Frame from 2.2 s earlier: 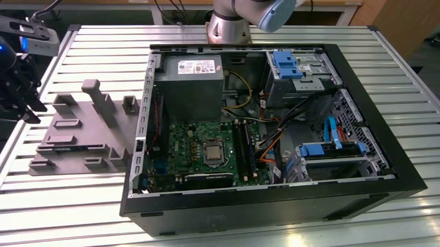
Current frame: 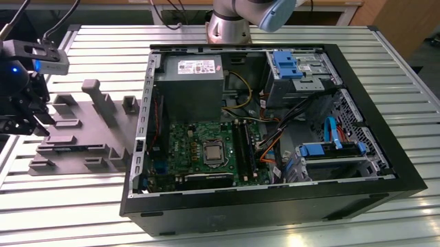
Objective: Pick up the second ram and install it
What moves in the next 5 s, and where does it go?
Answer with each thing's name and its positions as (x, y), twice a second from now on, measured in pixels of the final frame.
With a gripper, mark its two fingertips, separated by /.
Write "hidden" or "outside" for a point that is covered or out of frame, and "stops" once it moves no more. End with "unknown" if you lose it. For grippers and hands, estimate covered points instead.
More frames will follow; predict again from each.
gripper: (54, 133)/(50, 144) (56, 135)/(52, 146) (58, 138)/(53, 148) (58, 139)/(54, 150) (59, 140)/(55, 150) (61, 142)/(57, 152) (63, 143)/(59, 154) (65, 145)/(61, 156) (67, 147)/(63, 157) (68, 148)/(65, 158) (70, 149)/(66, 159)

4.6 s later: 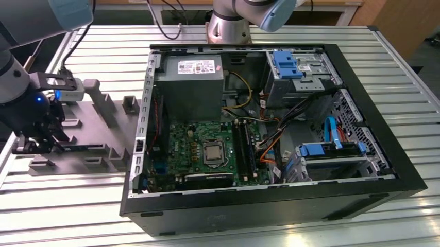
gripper: (69, 148)/(65, 159) (70, 149)/(66, 160) (71, 150)/(68, 160) (72, 151)/(69, 161) (75, 152)/(71, 162) (75, 152)/(72, 162) (75, 153)/(72, 162) (75, 155)/(73, 161) stops

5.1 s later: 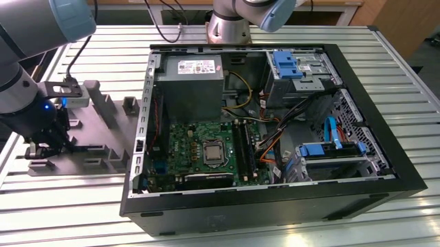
RAM stick: (71, 149) (68, 147) (65, 145) (61, 141) (56, 136) (51, 130) (45, 123) (38, 116) (30, 108) (22, 100) (14, 92)
gripper: (74, 157)/(74, 158) (73, 156)/(73, 158) (70, 153)/(70, 155) (66, 150)/(66, 151) (62, 146)/(62, 148) (56, 141)/(56, 143) (50, 135)/(49, 137) (43, 129)/(43, 131) (37, 123)/(36, 125) (29, 116)/(28, 118) (20, 108)/(19, 110)

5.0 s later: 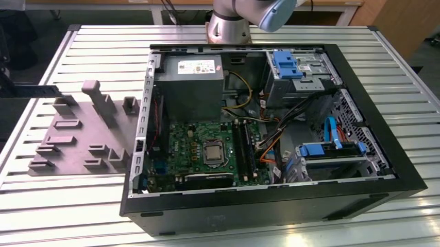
RAM stick: (14, 92) (11, 87) (8, 83) (4, 78) (4, 76) (6, 76) (9, 76) (11, 76) (14, 76) (18, 76) (21, 76)
gripper: (20, 108)/(19, 110) (10, 99)/(9, 101) (5, 95)/(3, 97) (4, 95)/(3, 97) (6, 95)/(5, 96) (9, 94)/(8, 96) (11, 94)/(10, 96) (13, 94)/(12, 96) (16, 94)/(14, 96) (18, 94)/(17, 96) (22, 94)/(21, 96)

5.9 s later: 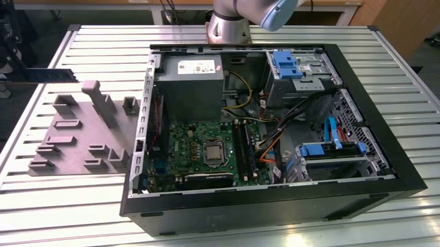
RAM stick: (28, 75) (34, 75) (39, 75) (44, 75) (50, 75) (56, 75) (62, 75) (68, 75) (75, 75) (81, 74) (88, 74)
gripper: (29, 93)/(29, 95) (34, 93)/(33, 95) (40, 93)/(39, 95) (45, 93)/(44, 94) (51, 92)/(50, 94) (56, 92)/(55, 94) (62, 92)/(61, 94) (68, 91)/(68, 93) (75, 91)/(74, 93) (81, 91)/(81, 93) (88, 90)/(87, 92)

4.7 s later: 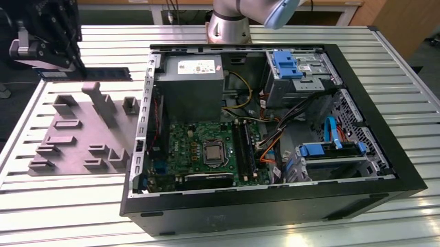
RAM stick: (84, 74) (91, 74) (99, 74) (107, 73) (115, 73) (123, 73) (131, 73) (140, 73) (149, 73) (158, 72) (168, 72)
gripper: (84, 91)/(83, 92) (91, 90)/(90, 92) (98, 90)/(97, 92) (105, 90)/(104, 91) (112, 89)/(111, 91) (120, 89)/(120, 91) (128, 88)/(127, 90) (136, 88)/(135, 90) (144, 88)/(144, 89) (153, 87)/(153, 89) (162, 87)/(162, 88)

